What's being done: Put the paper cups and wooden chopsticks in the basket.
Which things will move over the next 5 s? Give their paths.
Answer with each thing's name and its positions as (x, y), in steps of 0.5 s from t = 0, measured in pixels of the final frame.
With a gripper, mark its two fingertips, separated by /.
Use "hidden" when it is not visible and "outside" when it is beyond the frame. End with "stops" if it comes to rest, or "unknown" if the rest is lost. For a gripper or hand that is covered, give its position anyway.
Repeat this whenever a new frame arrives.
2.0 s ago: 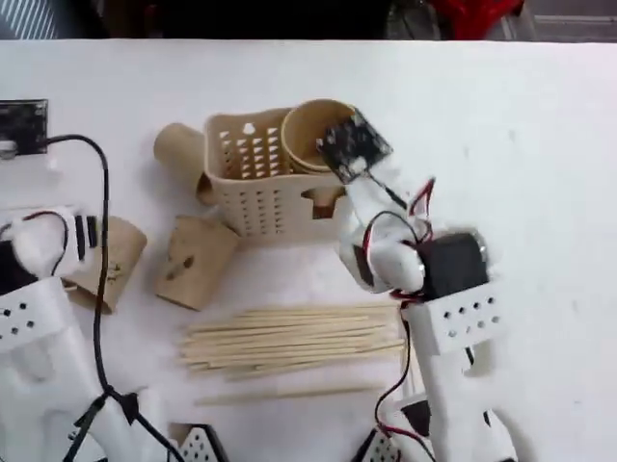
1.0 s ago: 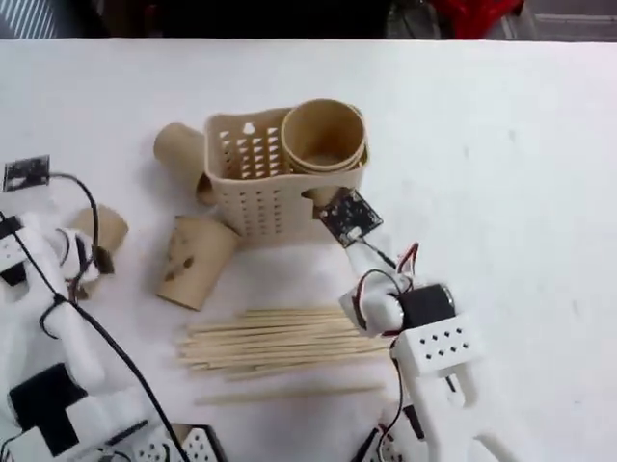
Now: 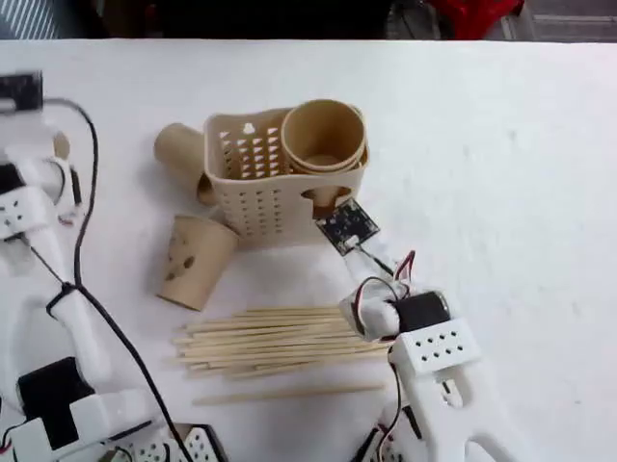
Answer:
brown paper cup: (41, 169) (130, 40) (308, 104) (307, 117) (307, 125) hidden hidden (323, 145) stops
left gripper: (27, 175)/(76, 191) (109, 43)/(154, 69) (282, 101)/(318, 135) (282, 109)/(316, 143) (286, 115)/(321, 147) (298, 117)/(337, 147) (310, 118)/(353, 146) (287, 142)/(319, 158) (189, 114)/(228, 126) (111, 133)/(155, 144) (161, 157)/(202, 177)
right gripper: (351, 294)/(365, 285) (372, 283)/(386, 275) (384, 306)/(397, 299) (384, 306)/(397, 299) (383, 306)/(396, 299) stops

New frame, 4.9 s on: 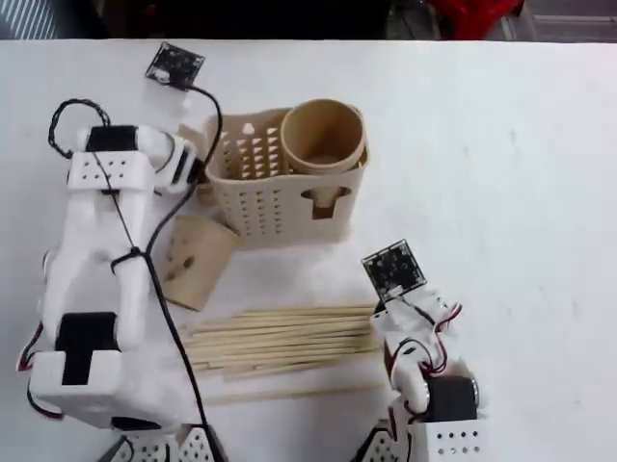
brown paper cup: (190, 163) (192, 163) (179, 153) (180, 145) (172, 130) (187, 120) (254, 132) (321, 143) stops
left gripper: (160, 156)/(202, 176) (167, 160)/(203, 182) (138, 158)/(177, 168) (149, 152)/(179, 160) (147, 139)/(163, 146) (155, 126)/(171, 132) (218, 132)/(233, 139) (281, 138)/(296, 145) (279, 133)/(297, 141) (277, 129)/(299, 136) (254, 129)/(281, 136)

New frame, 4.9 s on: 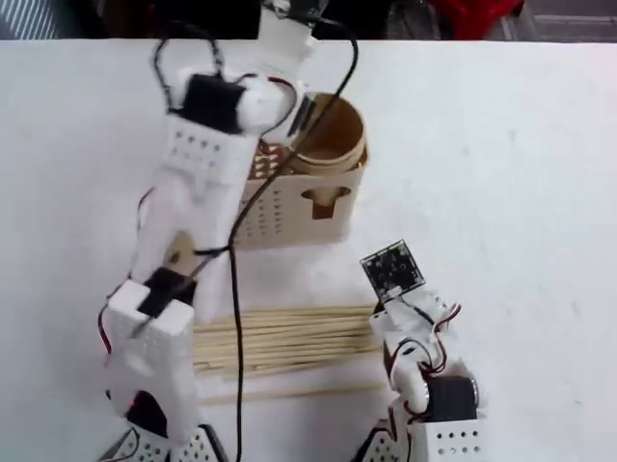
brown paper cup: (191, 260) (191, 260) (191, 260) (185, 263) (158, 259) (123, 226) (88, 192) (81, 186) (80, 186) (80, 186) (75, 153)
left gripper: (276, 125)/(300, 132) (168, 146)/(208, 153) (140, 190)/(196, 197) (145, 219)/(185, 223) (115, 222)/(129, 225) (75, 213)/(90, 220) (34, 205)/(50, 215) (39, 198)/(60, 214) (55, 192)/(83, 214) (74, 192)/(95, 212) (54, 164)/(72, 179)

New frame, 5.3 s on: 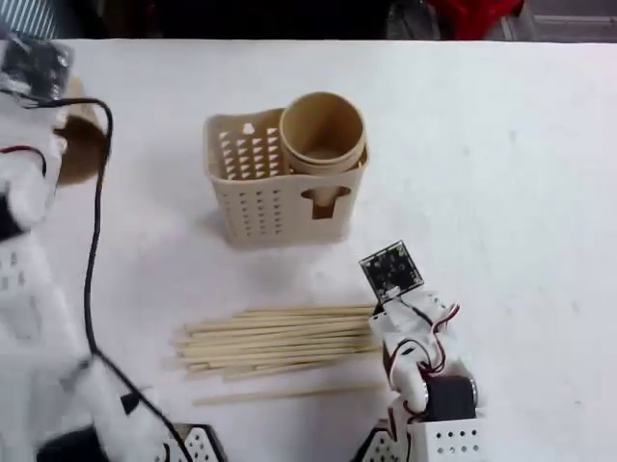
brown paper cup: (71, 133) (286, 115) (312, 129) (325, 135) stops
wooden chopstick: (326, 313) (326, 313) (326, 313) (326, 313) (326, 313) (325, 312) (324, 311) (323, 310) (312, 303) (301, 297) (294, 292)
wooden chopstick: (281, 322) (281, 322) (281, 322) (281, 322) (281, 322) (283, 322) (286, 320) (289, 319) stops
wooden chopstick: (334, 309) (334, 309) (334, 309) (334, 309) (334, 309) (334, 308) (336, 306) (337, 304) (337, 299) (337, 295) (336, 292)
left gripper: (41, 147)/(58, 160) (235, 133)/(251, 144) (267, 136)/(286, 146) (282, 126)/(309, 135) (216, 121)/(252, 127) (125, 152)/(158, 155) (123, 177)/(147, 183) (121, 203)/(136, 210) stops
right gripper: (378, 307)/(391, 300) (378, 307)/(391, 300) (377, 308)/(391, 301) (377, 308)/(390, 301) (377, 309)/(391, 302) (362, 313)/(374, 301) (322, 319)/(331, 299) (281, 326)/(288, 297) (286, 320)/(292, 294) (290, 314)/(296, 290) (287, 310)/(294, 288)

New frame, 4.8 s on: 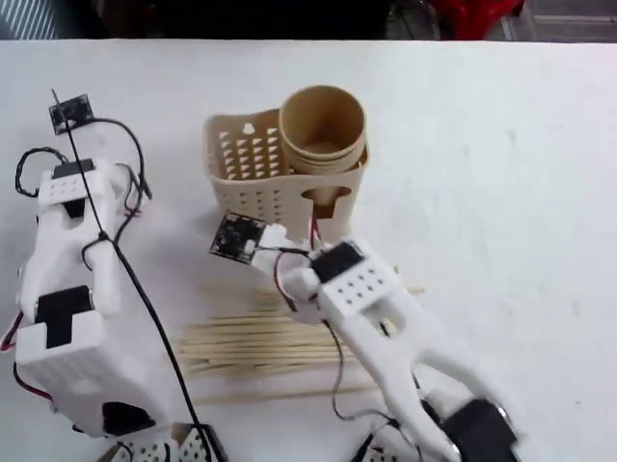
wooden chopstick: (294, 293) (294, 292) (294, 284) (281, 252) (260, 190) (239, 122) (225, 85) (241, 171) (244, 189) stops
right gripper: (292, 310)/(299, 288) (280, 309)/(286, 289) (286, 295)/(290, 282) (290, 266)/(297, 257) (266, 200)/(276, 192) (235, 125)/(249, 118) (215, 73)/(232, 67) (234, 113)/(259, 107) (288, 171)/(310, 165) (288, 288)/(297, 265) (281, 312)/(286, 290)

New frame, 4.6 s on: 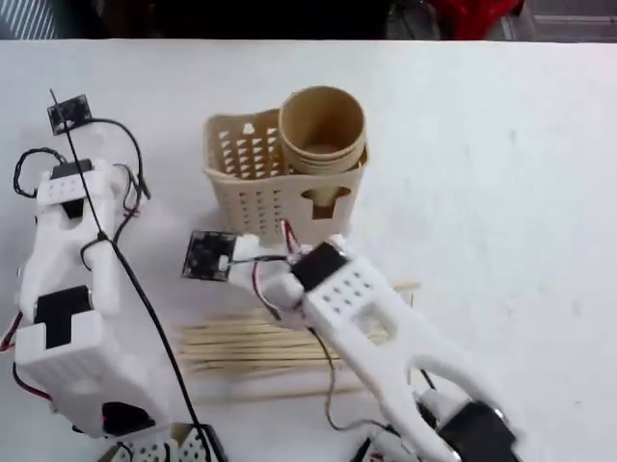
wooden chopstick: (293, 314) (294, 309) (294, 303) (272, 238) (244, 157) (217, 76) (238, 135) (245, 151) stops
right gripper: (285, 314)/(291, 287) (280, 311)/(285, 291) (274, 309)/(278, 295) (253, 240)/(260, 229) (228, 154)/(238, 145) (204, 69)/(217, 62) (222, 75)/(256, 66) (255, 156)/(287, 140) (281, 296)/(290, 269) (284, 316)/(289, 295) (290, 298)/(294, 286)

